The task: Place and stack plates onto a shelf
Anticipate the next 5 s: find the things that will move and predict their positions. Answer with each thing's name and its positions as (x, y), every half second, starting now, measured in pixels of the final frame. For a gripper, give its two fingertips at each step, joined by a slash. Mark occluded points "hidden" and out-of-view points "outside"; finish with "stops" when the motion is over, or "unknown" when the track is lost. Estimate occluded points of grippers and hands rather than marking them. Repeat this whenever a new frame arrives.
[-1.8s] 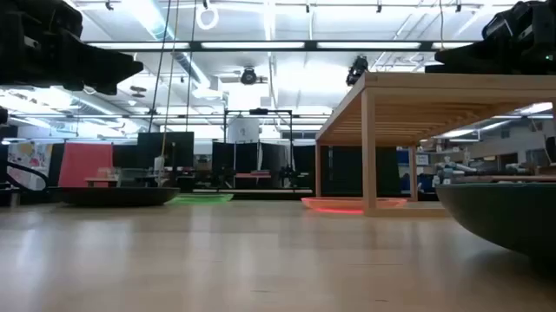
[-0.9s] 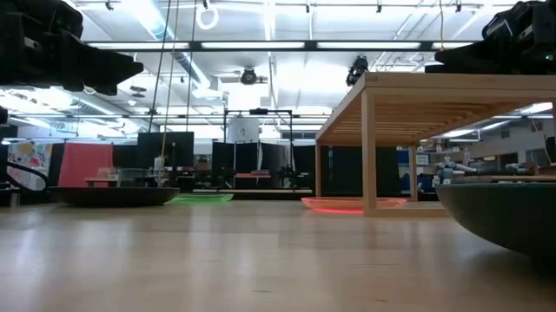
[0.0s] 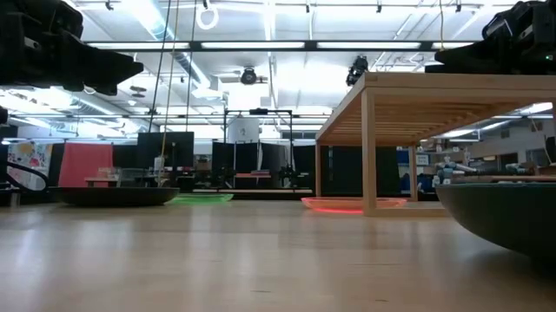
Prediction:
robot's right gripper: (432, 60)/(424, 72) (432, 59)/(424, 72) (446, 8)/(434, 26) outside outside outside outside outside outside outside outside

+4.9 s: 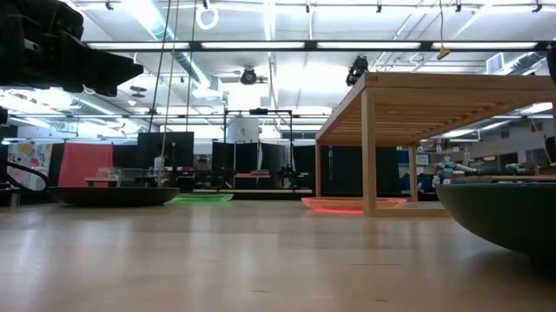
dark green plate: (526, 219) (527, 199) (528, 178) hidden hidden hidden hidden (354, 14) (361, 55) (368, 97) (369, 101)
robot's right gripper: outside outside outside outside outside outside outside (368, 38)/(368, 39) (388, 79)/(388, 79) (394, 96)/(395, 96) (397, 105)/(397, 105)

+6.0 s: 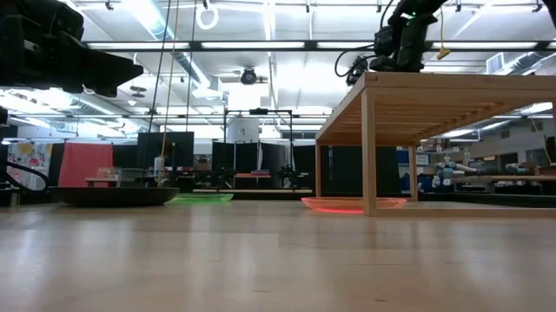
robot's left gripper: (142, 70)/(133, 65) (142, 70)/(133, 65) (142, 70)/(133, 65) (142, 70)/(133, 65) (142, 70)/(133, 65) (131, 52)/(116, 40) (94, 37)/(65, 15) outside outside outside outside
robot's right gripper: (398, 106)/(401, 106) (397, 105)/(402, 107) (398, 106)/(406, 108) (396, 106)/(407, 108) (386, 85)/(395, 89) (362, 45)/(368, 52) (357, 40)/(362, 48) stops

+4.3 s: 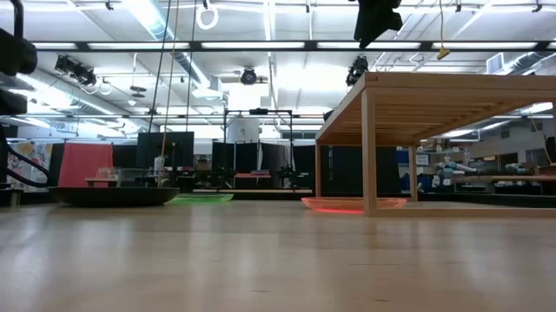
translucent blue plate: hidden hidden hidden hidden hidden hidden hidden (55, 75) (160, 114) (203, 108) (208, 106)
robot's left gripper: outside outside outside outside outside outside outside (80, 88)/(80, 88) (149, 99)/(149, 99) (173, 92)/(173, 92) (175, 90)/(176, 90)
robot's right gripper: (357, 40)/(362, 48) (357, 40)/(362, 48) (357, 40)/(362, 48) (357, 40)/(362, 48) (357, 40)/(362, 48) (357, 40)/(362, 48) (357, 40)/(362, 48) (339, 32)/(345, 40) (315, 13)/(321, 23) (291, 6)/(298, 15) (247, 49)/(255, 51)

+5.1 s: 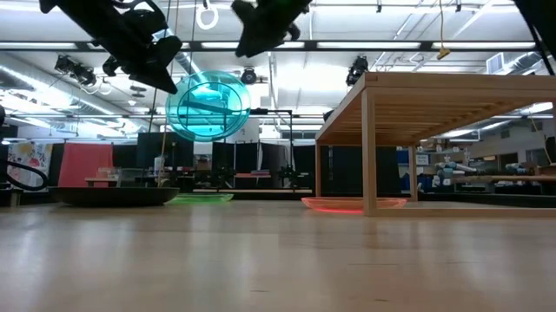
translucent blue plate: (208, 106) (212, 102) (216, 98) (219, 96) (218, 96) (222, 95) (237, 85) (283, 33) (335, 1) (374, 4) (422, 26)
robot's left gripper: (175, 90)/(176, 90) (180, 88)/(180, 88) (185, 83)/(185, 83) (185, 83)/(185, 83) stops
robot's right gripper: (240, 55)/(249, 56) (230, 61)/(239, 61) (234, 65)/(242, 65) (238, 69)/(240, 69) (241, 71)/(241, 71) (244, 72)/(244, 72) (259, 60)/(259, 60) (306, 15)/(306, 15) outside outside (418, 28)/(418, 28)

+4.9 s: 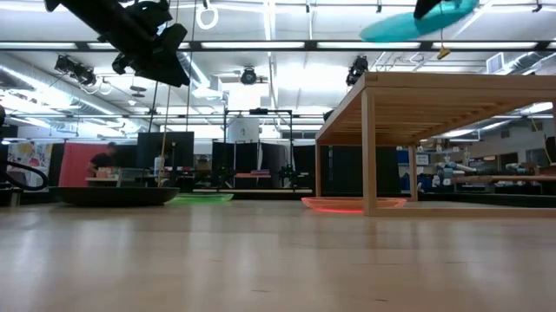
translucent blue plate: (420, 19) (431, 51) (435, 66) (434, 67) (436, 70) stops
robot's left gripper: (181, 84)/(189, 82) (181, 84)/(189, 82) (181, 84)/(189, 82) (181, 84)/(189, 82) (181, 84)/(189, 82) (181, 84)/(189, 82) (181, 84)/(189, 82) (185, 92)/(191, 89) (151, 122)/(153, 118) (139, 133)/(140, 131) (132, 169)/(132, 171)
robot's right gripper: (417, 20)/(417, 20) (425, 59)/(425, 59) (427, 70)/(427, 71) (426, 71)/(427, 72) (425, 70)/(428, 73) (424, 69)/(429, 75) (423, 70)/(429, 76) (415, 63)/(421, 71) (400, 31)/(403, 46) (377, 4)/(376, 25) (361, 26)/(360, 44)

